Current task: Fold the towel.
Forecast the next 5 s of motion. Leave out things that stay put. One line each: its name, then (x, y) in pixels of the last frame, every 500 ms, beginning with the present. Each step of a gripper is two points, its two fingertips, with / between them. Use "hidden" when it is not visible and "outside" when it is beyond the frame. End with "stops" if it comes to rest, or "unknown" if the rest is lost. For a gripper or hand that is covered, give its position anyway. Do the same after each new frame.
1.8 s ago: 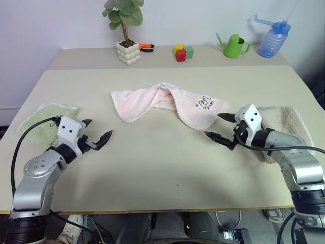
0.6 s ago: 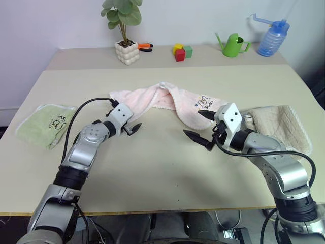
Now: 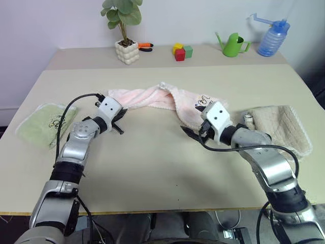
pink towel: (169, 103) (168, 103) (167, 102) (162, 114) (157, 126) (152, 136) (151, 133) (150, 130) stops
left gripper: (125, 108)/(127, 109) (118, 110)/(120, 111) (115, 109)/(116, 110) (102, 120)/(104, 121) (89, 131)/(91, 132) (83, 133)/(85, 135) (90, 124)/(92, 125) (95, 116)/(97, 117) (82, 103)/(93, 107) (137, 115)/(145, 125) (147, 120)/(154, 130)
right gripper: (195, 107)/(180, 126) (196, 114)/(186, 132) (200, 116)/(197, 120) (207, 119)/(205, 123) (214, 122)/(213, 125) (217, 122)/(216, 126) (211, 119)/(210, 122) (207, 117)/(206, 120) (221, 102)/(210, 117) (221, 137)/(205, 140) (213, 131)/(207, 133)

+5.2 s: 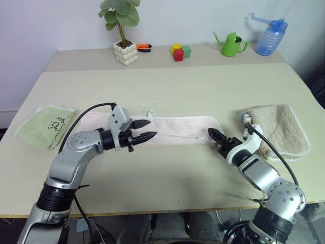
pink towel: (149, 130) (170, 128) (155, 129) (151, 129) (148, 130) (147, 130) (149, 129) (145, 129) (132, 121) (139, 125) (142, 127)
left gripper: (151, 121)/(157, 132) (147, 124)/(154, 134) (136, 120)/(143, 130) (123, 125)/(131, 133) (108, 135)/(118, 138) (100, 150)/(109, 148) (101, 134)/(104, 133) (98, 130)/(100, 130) (97, 102)/(100, 101) (128, 106)/(132, 110) (137, 110)/(146, 119)
right gripper: (209, 128)/(208, 130) (237, 118)/(236, 120) (175, 123)/(174, 125) (165, 123)/(163, 125) (174, 112)/(173, 115) (167, 117)/(162, 126) (166, 105)/(155, 126) (163, 107)/(151, 130) (166, 111)/(153, 134) (169, 113)/(158, 132) (174, 114)/(165, 129)

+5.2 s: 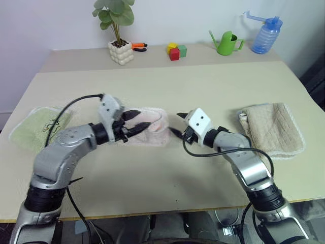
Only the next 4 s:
pink towel: (143, 128) (143, 128) (144, 128) (144, 128) (147, 128) (118, 102) (70, 100) (35, 120) (37, 120)
left gripper: (141, 112)/(151, 123) (129, 115)/(134, 119) (126, 121)/(129, 123) (112, 124)/(123, 125) (124, 127)/(132, 128) (108, 103)/(110, 103) (62, 101)/(64, 102) (23, 118)/(25, 119) (19, 98)/(52, 96)
right gripper: (176, 114)/(168, 127) (174, 119)/(171, 124) (165, 124)/(163, 127) (163, 118)/(157, 131) (164, 113)/(154, 137) (163, 114)/(153, 139) (163, 115)/(153, 139) (168, 112)/(158, 136) (198, 99)/(183, 118)

